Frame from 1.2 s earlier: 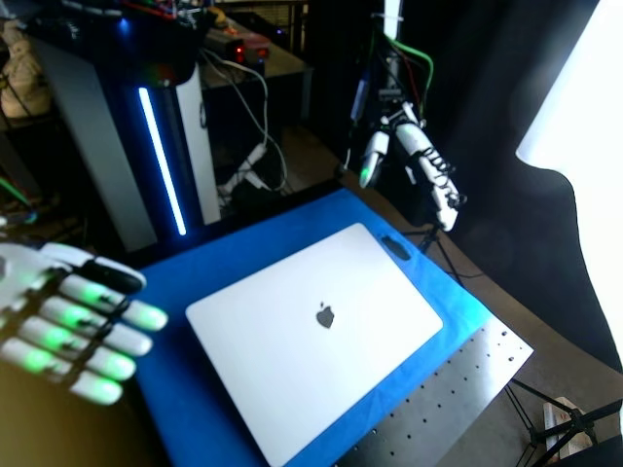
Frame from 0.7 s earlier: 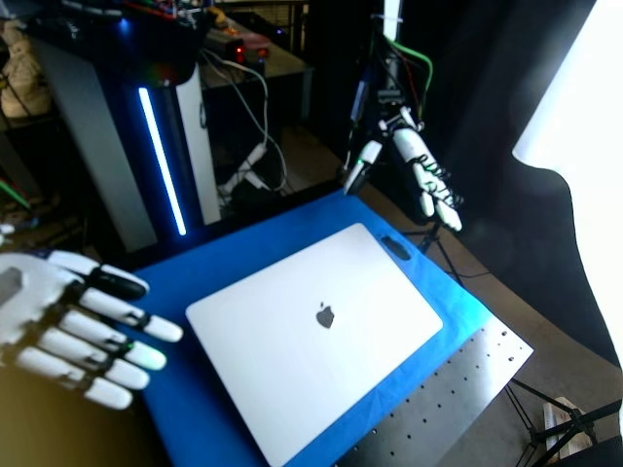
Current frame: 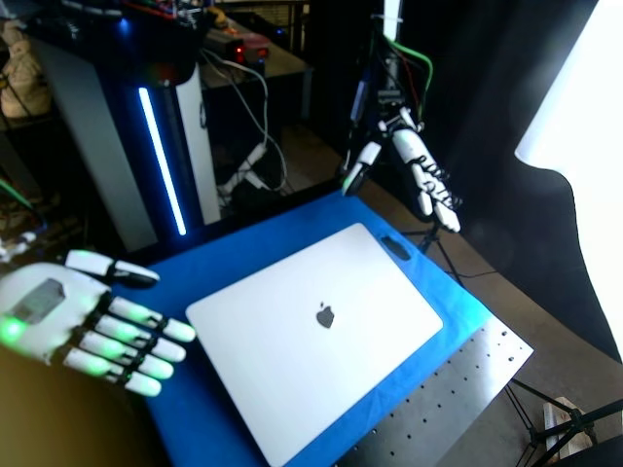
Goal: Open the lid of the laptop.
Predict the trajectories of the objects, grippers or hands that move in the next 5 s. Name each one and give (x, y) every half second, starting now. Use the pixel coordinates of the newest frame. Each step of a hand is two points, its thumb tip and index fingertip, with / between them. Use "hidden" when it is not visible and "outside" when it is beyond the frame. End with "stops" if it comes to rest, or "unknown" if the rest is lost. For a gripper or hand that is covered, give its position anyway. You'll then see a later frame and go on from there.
silver laptop: (313, 336) (313, 336) (315, 336) (317, 336) (319, 336) (322, 336) (323, 336) (332, 338) (340, 339) (347, 341) (356, 344)
left robot hand: (158, 280)/(194, 335) (158, 284)/(192, 336) (172, 284)/(204, 328) (187, 284)/(215, 320) (195, 284)/(223, 317) (199, 283)/(228, 317) (200, 283)/(230, 318) (203, 282)/(238, 317) (204, 282)/(244, 317) (205, 281)/(249, 318) (205, 281)/(253, 318)
right robot hand: (345, 195)/(427, 214) (344, 196)/(426, 217) (342, 198)/(424, 219) (341, 200)/(421, 222) (332, 205)/(402, 233) (317, 213)/(374, 250) (326, 237)/(370, 274) (338, 245)/(399, 272) (356, 246)/(443, 264) (376, 248)/(489, 256) (401, 255)/(540, 257)

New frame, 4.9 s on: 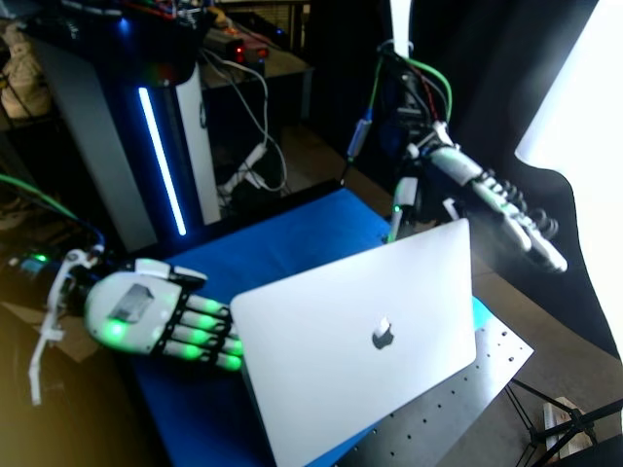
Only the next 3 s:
silver laptop: (353, 341) (366, 355) (362, 363) (382, 375) (362, 363) stops
left robot hand: (205, 280)/(252, 318) (203, 285)/(255, 319) (203, 286)/(255, 318) (203, 286)/(255, 318) (203, 286)/(255, 319) (204, 283)/(255, 319) (195, 294)/(240, 341)
right robot hand: (392, 249)/(527, 249) (436, 279)/(594, 290) (479, 331)/(621, 329) (506, 371)/(621, 355) (474, 328)/(621, 333) (422, 256)/(604, 257) (385, 225)/(531, 211)

